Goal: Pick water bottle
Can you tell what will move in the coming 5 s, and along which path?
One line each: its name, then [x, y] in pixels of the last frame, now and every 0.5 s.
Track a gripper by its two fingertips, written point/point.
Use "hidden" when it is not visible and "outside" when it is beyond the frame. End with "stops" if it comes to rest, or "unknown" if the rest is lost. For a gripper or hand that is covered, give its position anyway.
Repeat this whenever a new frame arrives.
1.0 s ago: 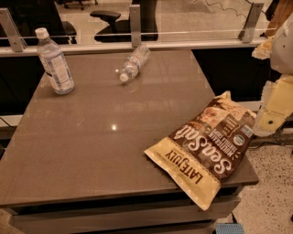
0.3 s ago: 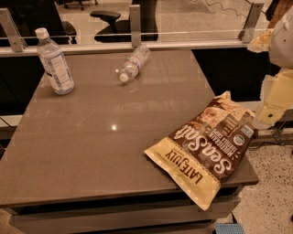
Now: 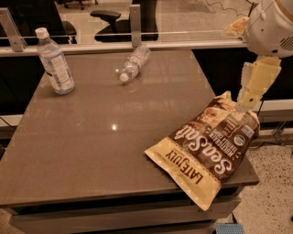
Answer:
robot gripper with yellow fingers: [224, 33]/[240, 109] [181, 24]/[213, 96] [168, 22]/[206, 93] [164, 22]/[205, 90] [154, 23]/[201, 82] [144, 25]/[195, 72] [135, 31]/[188, 66] [129, 37]/[180, 63] [125, 41]/[172, 65] [122, 47]/[166, 71] [121, 56]/[160, 75]

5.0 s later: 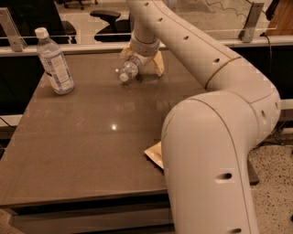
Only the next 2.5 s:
clear water bottle with red-striped label: [136, 63] [137, 64] [135, 61] [134, 55] [133, 51] [129, 51]
robot gripper with yellow fingers: [121, 56]/[160, 75] [126, 62]/[149, 73] [125, 60]/[141, 69] [126, 55]/[142, 65] [128, 47]/[141, 63] [122, 47]/[133, 64]

